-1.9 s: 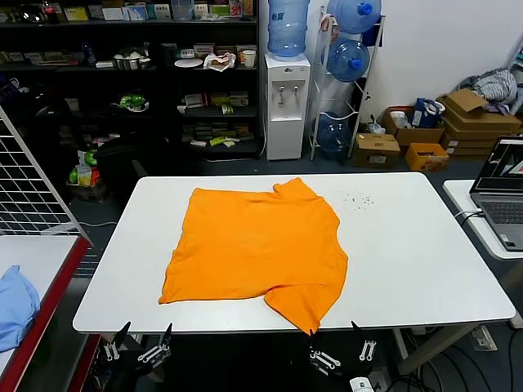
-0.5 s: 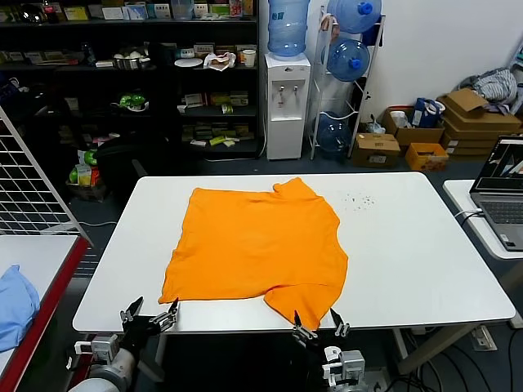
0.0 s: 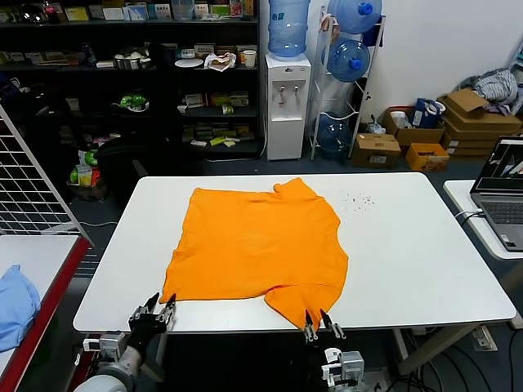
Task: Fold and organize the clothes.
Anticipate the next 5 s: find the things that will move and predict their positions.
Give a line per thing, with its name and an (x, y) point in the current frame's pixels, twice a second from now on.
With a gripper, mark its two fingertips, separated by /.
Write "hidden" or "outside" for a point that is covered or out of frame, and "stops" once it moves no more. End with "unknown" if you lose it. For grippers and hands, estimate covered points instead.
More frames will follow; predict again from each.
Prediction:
orange T-shirt: (261, 247) (261, 247) (268, 254) (274, 261) (275, 249) (274, 244) stops
robot's left gripper: (161, 296)/(176, 296) (169, 299)/(171, 299) (171, 304)/(173, 304) (179, 303)/(181, 303) (179, 272)/(180, 272) (182, 260)/(184, 260) (175, 258)/(190, 257) (166, 273)/(195, 272) (167, 280)/(196, 279) (169, 280)/(197, 279) (179, 280)/(189, 280)
robot's right gripper: (319, 307)/(309, 307) (320, 307)/(317, 307) (341, 313)/(338, 313) (350, 299)/(347, 299) (343, 257)/(340, 257) (333, 238)/(330, 238) (342, 231)/(322, 232) (361, 259)/(330, 264) (364, 275)/(333, 279) (360, 276)/(338, 279) (353, 276)/(349, 277)

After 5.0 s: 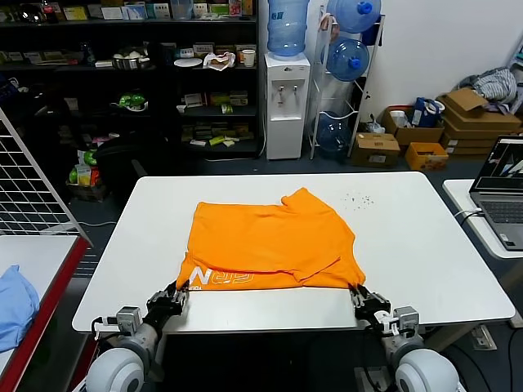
orange T-shirt: (274, 244) (276, 246) (286, 262) (291, 274) stops
robot's left gripper: (179, 280)/(189, 280) (180, 280)/(182, 280) (184, 301)/(186, 301) (180, 307)/(192, 306) (170, 263)/(199, 261) (183, 232)/(209, 229) (190, 228)/(215, 226) (195, 230)/(220, 230) (204, 230)/(217, 230) (211, 231)/(212, 231) (204, 228)/(206, 228)
robot's right gripper: (353, 276)/(349, 277) (362, 277)/(359, 277) (389, 291)/(386, 292) (398, 287)/(378, 290) (384, 224)/(352, 226) (355, 196)/(327, 196) (341, 203)/(315, 203) (339, 210)/(313, 211) (331, 215)/(319, 215) (329, 213)/(326, 213) (339, 214)/(337, 214)

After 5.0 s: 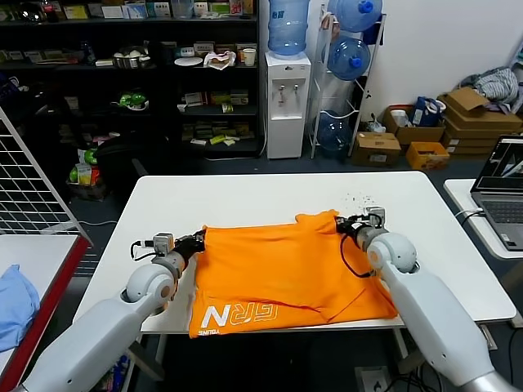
orange T-shirt: (292, 275) (293, 283) (294, 291) (294, 293) (295, 293) (295, 293) (295, 293) (293, 293) (277, 291) (240, 286) (203, 281)
robot's left gripper: (204, 228)/(206, 228) (208, 236)/(210, 236) (208, 254)/(210, 254) (197, 269)/(214, 271) (190, 286)/(219, 288) (192, 288)/(221, 289) (200, 290)/(215, 290) (207, 290)/(209, 290) (192, 272)/(193, 272) (142, 261)/(144, 261) (112, 251)/(114, 251)
robot's right gripper: (339, 214)/(337, 214) (352, 229)/(350, 229) (360, 248)/(356, 249) (377, 256)/(354, 259) (388, 262)/(356, 265) (390, 264)/(357, 268) (391, 264)/(358, 267) (390, 261)/(358, 264) (385, 256)/(354, 259) (376, 249)/(345, 253) (374, 248)/(343, 252)

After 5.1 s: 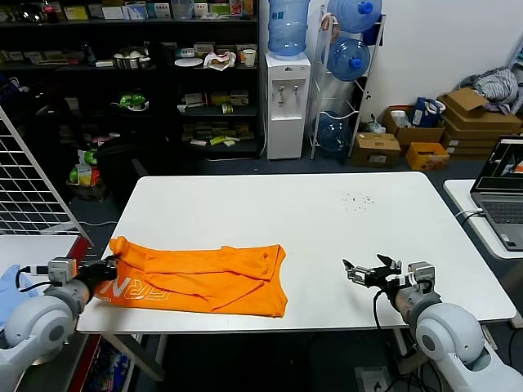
orange T-shirt: (196, 280) (222, 280) (233, 280) (236, 280) (236, 280) (236, 281) (236, 281) (236, 281) (236, 281) (236, 281) (228, 279)
robot's left gripper: (121, 252)/(123, 252) (191, 256)/(193, 256) (235, 257)/(237, 257) (255, 253)/(257, 253) (254, 253)/(264, 250) (208, 253)/(234, 248) (181, 265)/(207, 268) (184, 272)/(210, 275) (188, 272)/(211, 274) (200, 273)/(207, 274) (200, 271)/(201, 271)
robot's right gripper: (375, 249)/(343, 253) (379, 258)/(347, 261) (380, 262)/(347, 265) (379, 263)/(347, 265) (378, 263)/(346, 265) (380, 261)/(348, 264) (387, 262)/(353, 265) stops

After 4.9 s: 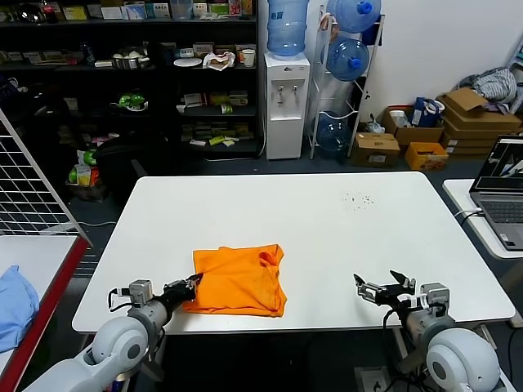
orange T-shirt: (235, 280) (200, 275) (166, 271) (139, 266) (124, 261) (178, 261) (232, 261) (285, 261) (292, 261) (298, 261) (302, 261)
robot's left gripper: (201, 272)/(203, 272) (187, 258)/(189, 258) (141, 249)/(143, 249) (106, 238)/(108, 238) (101, 233)/(103, 233) (130, 238)/(132, 237) (238, 243)/(239, 243) (314, 244)/(316, 243) (325, 240)/(327, 240) (328, 241)/(333, 240) (277, 209)/(299, 204)
robot's right gripper: (387, 264)/(354, 267) (384, 259)/(351, 262) (381, 254)/(349, 258) (389, 246)/(356, 251) (408, 225)/(374, 230) (435, 219)/(398, 225) (432, 218)/(395, 223) (433, 216)/(394, 221) (431, 216)/(393, 221) (429, 218)/(390, 223) (424, 223)/(386, 228)

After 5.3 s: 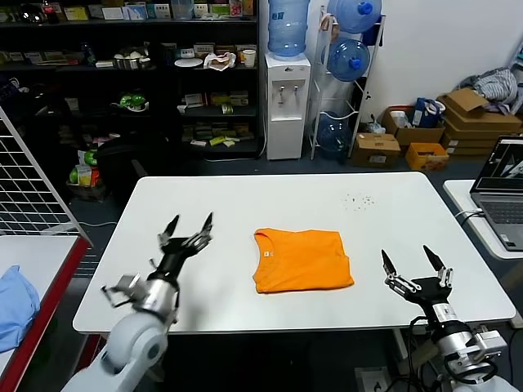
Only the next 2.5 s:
robot's left gripper: (187, 210)/(215, 208) (139, 270)/(174, 272) (138, 281)/(176, 285) (138, 295)/(177, 299) (134, 304)/(173, 308) (133, 314)/(172, 317)
robot's right gripper: (421, 237)/(383, 241) (427, 256)/(387, 259) (434, 269)/(393, 272) (440, 276)/(398, 279) (441, 283)/(398, 286) (437, 288)/(394, 291)

